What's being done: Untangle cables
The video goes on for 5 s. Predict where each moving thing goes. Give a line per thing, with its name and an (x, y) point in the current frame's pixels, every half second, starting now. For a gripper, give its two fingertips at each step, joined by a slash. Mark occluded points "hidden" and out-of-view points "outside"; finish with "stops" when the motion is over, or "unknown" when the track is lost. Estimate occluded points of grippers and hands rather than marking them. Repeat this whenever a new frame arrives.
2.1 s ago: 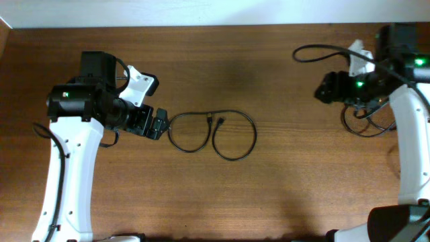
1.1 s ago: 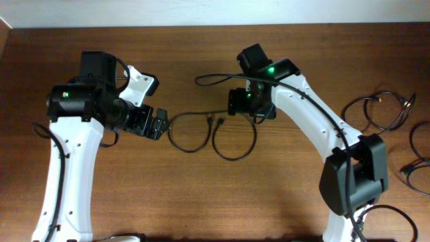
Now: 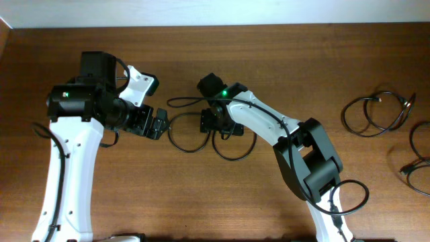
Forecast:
black double-loop cable: (213, 132) (217, 131) (231, 126) (247, 121) (267, 113) (292, 101) (306, 95) stops
robot's right gripper: (206, 129)/(230, 132) (211, 132)/(235, 133) (221, 125)/(245, 126) (254, 105)/(278, 109) (272, 94)/(295, 98) (310, 78)/(332, 87) (321, 80)/(347, 86) (309, 102)/(338, 106) (303, 129)/(332, 134) (300, 144)/(325, 151) (297, 141)/(322, 148)

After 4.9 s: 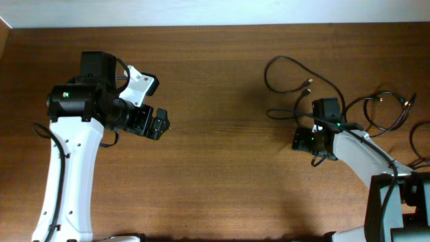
black double-loop cable: (306, 95) (306, 95) (299, 82) (292, 69) (288, 61) stops
robot's right gripper: (297, 143)/(322, 150) (298, 131)/(322, 138) (297, 107)/(321, 114) (293, 80)/(316, 87) (302, 74)/(332, 80) (318, 118)/(355, 126) (317, 122)/(353, 130) stops

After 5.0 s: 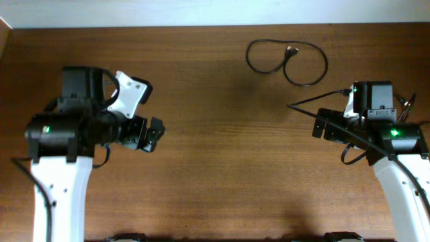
robot's left gripper: (131, 117)/(165, 130) (125, 131)/(163, 148) (131, 145)/(170, 161) (138, 148)/(174, 161) (131, 135)/(171, 150) (122, 142)/(159, 145) (120, 147)/(156, 148) stops

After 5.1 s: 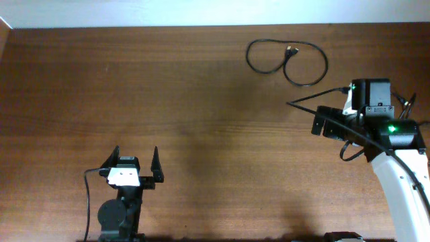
robot's right gripper: (316, 120)/(352, 128) (315, 107)/(350, 114) (313, 115)/(347, 119) (314, 123)/(347, 125) (309, 136)/(342, 138) (304, 148)/(334, 149) (305, 147)/(336, 148) (308, 146)/(340, 145) (310, 147)/(336, 145) (305, 149)/(341, 142) (305, 149)/(341, 142)

